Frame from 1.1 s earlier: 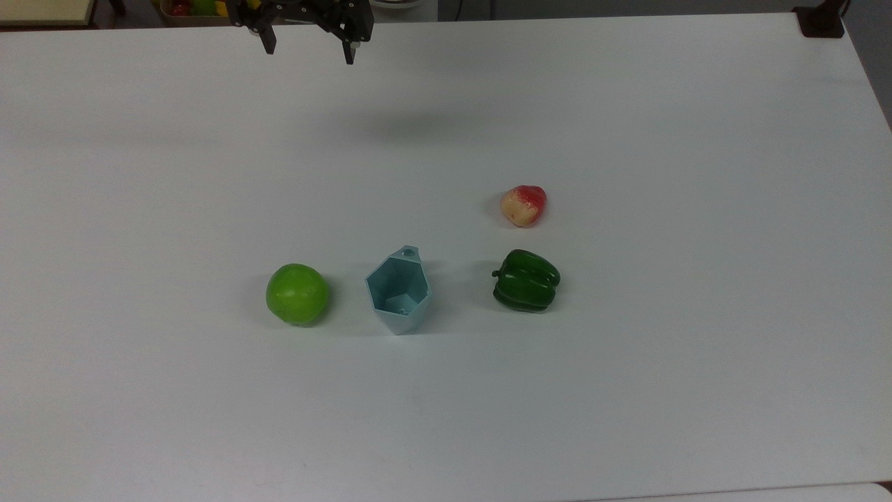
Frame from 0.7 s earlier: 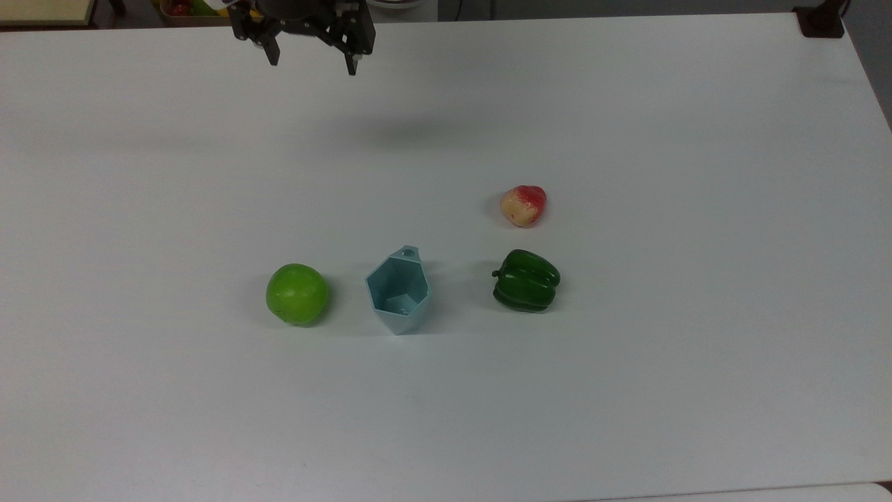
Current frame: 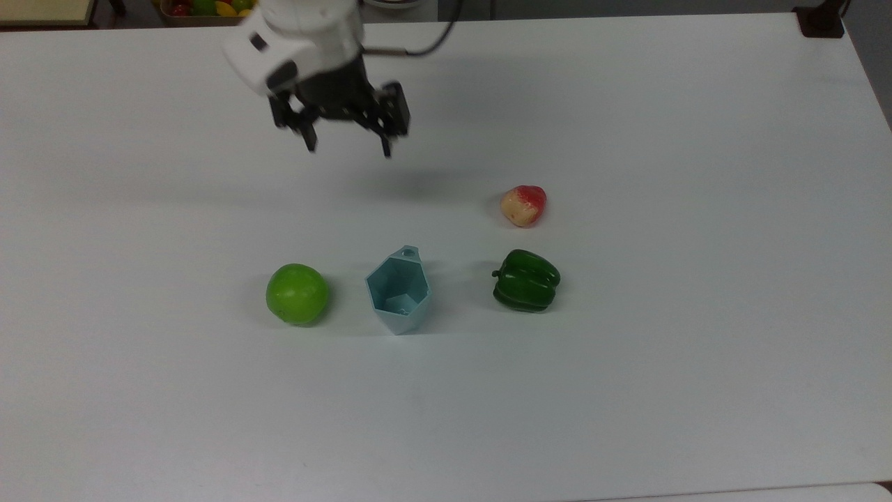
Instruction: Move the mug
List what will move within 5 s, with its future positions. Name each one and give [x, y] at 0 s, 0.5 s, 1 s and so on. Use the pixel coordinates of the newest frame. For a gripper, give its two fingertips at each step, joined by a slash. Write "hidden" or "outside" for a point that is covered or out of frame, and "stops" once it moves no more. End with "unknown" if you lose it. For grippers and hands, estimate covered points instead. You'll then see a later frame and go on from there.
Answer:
light blue hexagonal mug: [399, 290] [399, 290] [399, 290] [399, 290] [399, 290] [401, 291] [400, 294] [391, 266] [380, 209] [374, 189] [374, 191]
gripper: [314, 144]/[383, 149] [348, 204]/[413, 209] [369, 238]/[432, 245] [383, 251]/[444, 257] [387, 259]/[439, 265] [402, 264]/[426, 267] [405, 265]/[423, 267] [397, 238]/[415, 240] [390, 172]/[408, 174] [381, 165]/[398, 168] [379, 164]/[401, 167]

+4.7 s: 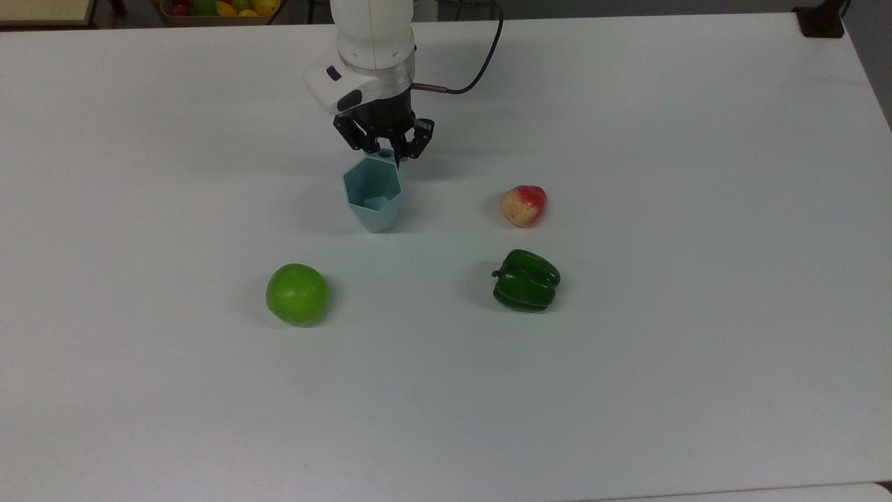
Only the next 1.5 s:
gripper: [382, 166]/[398, 168] [371, 157]/[409, 163] [336, 126]/[396, 138] [269, 65]/[336, 82]

